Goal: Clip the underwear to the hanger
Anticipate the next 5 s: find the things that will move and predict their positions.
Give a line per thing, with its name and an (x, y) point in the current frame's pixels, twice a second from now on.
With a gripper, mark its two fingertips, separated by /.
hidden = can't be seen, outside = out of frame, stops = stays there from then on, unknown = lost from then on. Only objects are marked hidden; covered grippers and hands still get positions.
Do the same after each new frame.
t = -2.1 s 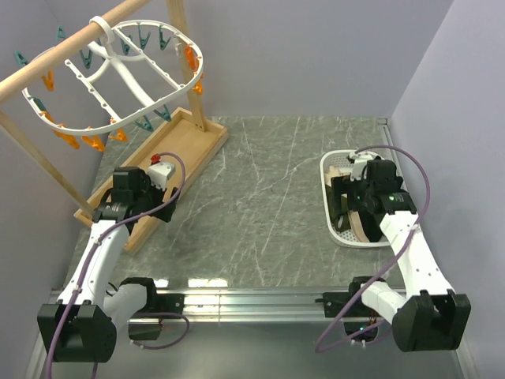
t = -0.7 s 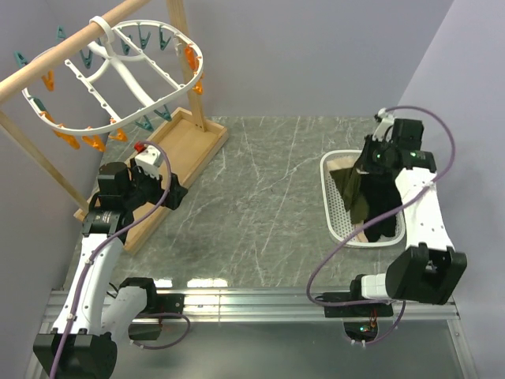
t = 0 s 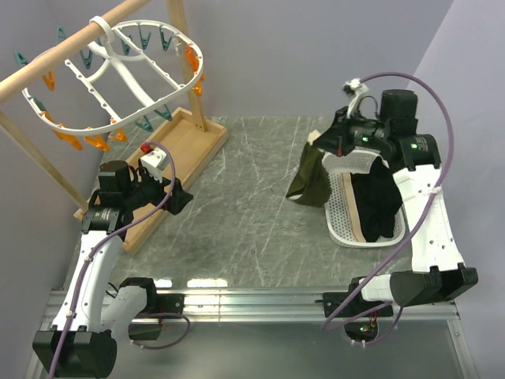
olive green underwear with beige waistband: (309, 175) (271, 212) (262, 225) (259, 226) (259, 226) (259, 223) (259, 219) (259, 209) (262, 210) stops
robot's left gripper: (171, 182)/(192, 196) (178, 188)/(196, 201) (209, 209)/(220, 221) (225, 221)/(234, 226) (222, 227)/(233, 229) (220, 227)/(234, 227) (218, 226)/(233, 225) (220, 220)/(233, 219) (225, 210)/(236, 211) (232, 194)/(241, 199) (241, 205)/(246, 207)
robot's right gripper: (314, 142)/(314, 142) (275, 194)/(275, 194) (255, 241)/(263, 228) (271, 206)/(280, 201) (256, 195)/(266, 191) (252, 200)/(262, 194) (257, 200)/(257, 200) (264, 182)/(264, 182) (274, 189)/(274, 189) (281, 198)/(281, 198) (282, 195)/(282, 195)

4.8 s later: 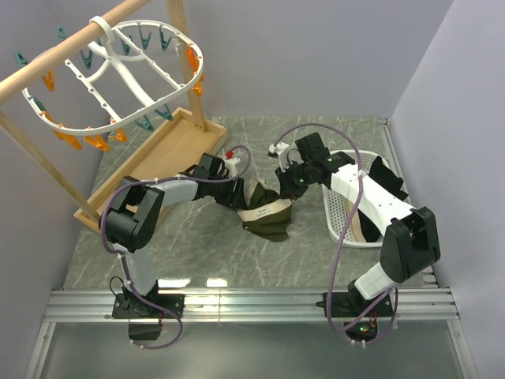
olive green underwear with beige waistband: (265, 211) (267, 213) (265, 198) (263, 179) (260, 222) (286, 242) (288, 230) (287, 227) (277, 221) (267, 217) (266, 216)
robot's left gripper: (238, 204)/(246, 208) (244, 206)/(244, 206) (227, 187)/(227, 187) (212, 157)/(212, 157) (198, 188)/(198, 188) (221, 199)/(230, 207) (234, 233)/(245, 238) (250, 234)/(252, 234) (235, 214)/(235, 214) (224, 210)/(224, 210) (222, 209)/(223, 209)
robot's right gripper: (282, 196)/(282, 196) (283, 194)/(283, 194) (292, 188)/(292, 188) (300, 175)/(300, 175) (293, 211)/(293, 211) (287, 203)/(287, 203) (292, 189)/(292, 189) (292, 191)/(292, 191) (284, 182)/(293, 181) (284, 187)/(290, 187) (278, 186)/(286, 186)

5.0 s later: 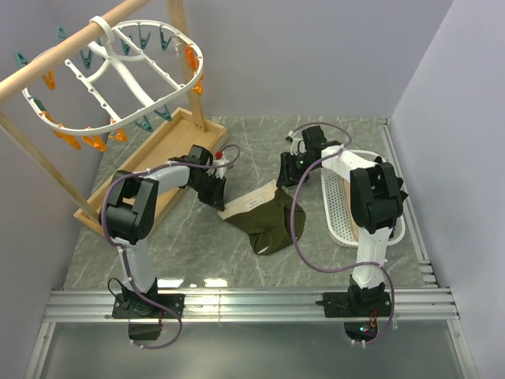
olive green underwear with beige waistband: (266, 216) (265, 216) (265, 216) (265, 216) (261, 185) (254, 195) (253, 216) (253, 213) (253, 208) stops
robot's left gripper: (222, 209)/(223, 209) (218, 206)/(222, 207) (209, 219)/(218, 217) (219, 217)/(223, 215) (214, 177)/(214, 177) (202, 173)/(202, 173) (210, 198)/(210, 198) (218, 174)/(223, 176) (210, 196)/(224, 206) (177, 182)/(200, 203) (120, 167)/(151, 166)
robot's right gripper: (278, 186)/(286, 186) (274, 184)/(281, 184) (275, 186)/(277, 186) (274, 186)/(274, 186) (294, 157)/(294, 157) (298, 170)/(298, 170) (283, 190)/(283, 190) (276, 174)/(291, 172) (267, 201)/(280, 197) (277, 155)/(294, 142) (225, 151)/(239, 128)

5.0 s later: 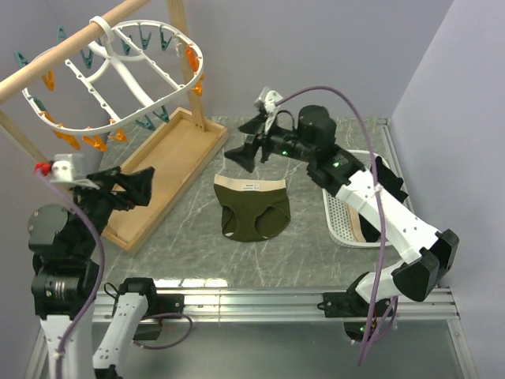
robot's left gripper: (120, 167)/(150, 166) (81, 177)/(111, 162) (107, 158)/(132, 146) (102, 158)/(127, 147) (102, 159)/(126, 145) (100, 158)/(122, 143) (106, 158)/(127, 145) (110, 160)/(132, 150) (111, 155)/(130, 146) (117, 144)/(131, 138) (122, 133)/(134, 128)
robot's right gripper: (225, 152)/(239, 128) (156, 152)/(167, 132) (135, 146)/(144, 129) (131, 146)/(141, 130) (131, 148)/(141, 131) (116, 151)/(126, 131) (123, 149)/(133, 132) (138, 132)/(148, 116) (137, 133)/(145, 119) (138, 130)/(142, 123) (140, 127)/(144, 121)

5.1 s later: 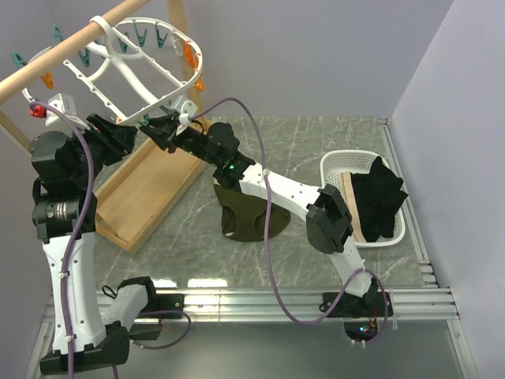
white oval clip hanger with teal and orange pegs: (112, 76) (114, 74) (120, 70) (124, 70) (125, 72) (123, 73) (122, 72) stops
robot's left gripper: (122, 133)/(134, 127) (128, 129)/(137, 125) (129, 126)/(137, 121) (130, 125)/(133, 124) (131, 121)/(134, 120) (136, 121)/(138, 120) (128, 123)/(143, 118) (124, 130)/(137, 122) (124, 129)/(136, 121) (126, 127)/(137, 119) (130, 123)/(133, 120)
robot's right gripper: (140, 127)/(144, 121) (138, 129)/(142, 123) (137, 132)/(141, 127) (139, 136)/(145, 126) (141, 135)/(146, 118) (141, 136)/(144, 125) (140, 130)/(140, 128) stops

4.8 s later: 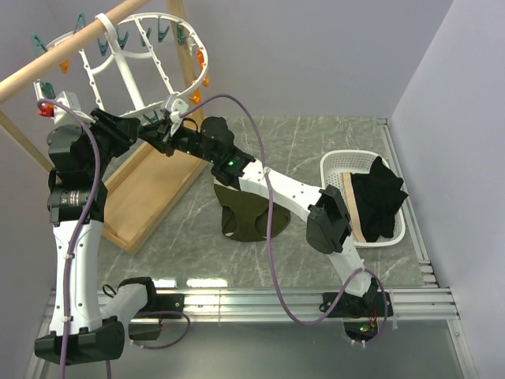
olive green underwear with beige waistband: (253, 208) (253, 208) (253, 208) (253, 208) (253, 208) (252, 208) (249, 209) (234, 208) (215, 207) (208, 216) (205, 220)
robot's right gripper: (136, 134)/(138, 131) (136, 144)/(143, 130) (183, 171)/(189, 160) (225, 183)/(236, 178) (224, 187)/(238, 183) (228, 186)/(233, 184) (226, 188)/(226, 188) (201, 160)/(201, 160) (202, 184)/(202, 184) (194, 228)/(194, 228) (197, 247)/(195, 229)

